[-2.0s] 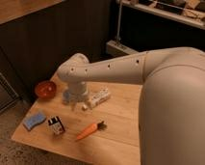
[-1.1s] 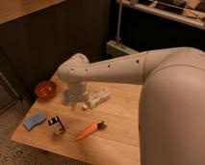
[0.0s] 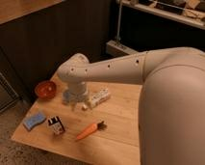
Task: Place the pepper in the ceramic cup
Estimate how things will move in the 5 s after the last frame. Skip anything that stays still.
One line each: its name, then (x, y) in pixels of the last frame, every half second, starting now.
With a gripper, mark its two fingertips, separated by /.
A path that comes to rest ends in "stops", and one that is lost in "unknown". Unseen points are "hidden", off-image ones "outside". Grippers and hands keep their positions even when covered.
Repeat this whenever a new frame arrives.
robot's right gripper: (72, 109)/(92, 106) (72, 109)/(92, 106) (72, 109)/(92, 106) (72, 109)/(92, 106) (72, 109)/(92, 106) (72, 109)/(92, 106) (72, 109)/(92, 106) (70, 106)/(90, 106) (70, 104)/(89, 109) stops

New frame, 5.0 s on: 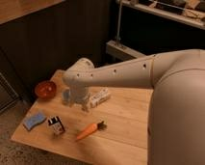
robot's right gripper: (70, 104)/(89, 109) (69, 110)/(89, 111) (69, 114)/(89, 113) (69, 121)/(87, 112) (71, 125)/(86, 111) (77, 123)/(89, 108) (82, 123)/(93, 107) (80, 132)/(89, 114) (75, 134)/(78, 115) (85, 128)/(86, 109) (89, 138)/(86, 118)

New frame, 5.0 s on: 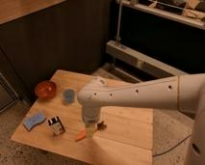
orange toy carrot: (91, 130) (91, 130) (91, 130) (91, 130) (91, 130) (91, 130) (91, 130) (89, 132) (87, 125) (85, 114) (82, 105)
robot's right gripper: (89, 138)/(86, 118) (89, 131)/(88, 114) (90, 133)/(89, 116) (93, 132)/(91, 114) (91, 133)/(89, 116) (91, 134)/(89, 118) (92, 136)/(91, 121) (90, 130)/(90, 127) (88, 122)/(87, 121) (84, 109)/(84, 108) (82, 99)/(82, 97)

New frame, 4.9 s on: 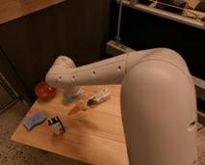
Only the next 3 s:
orange toy carrot: (83, 107) (79, 97) (72, 89) hidden hidden hidden hidden
robot's right gripper: (82, 101)/(82, 100) (79, 92)/(79, 90) (73, 83)/(73, 82) (72, 80)/(72, 79) (72, 81)/(72, 80) (73, 83)/(73, 82) (72, 84)/(72, 83)

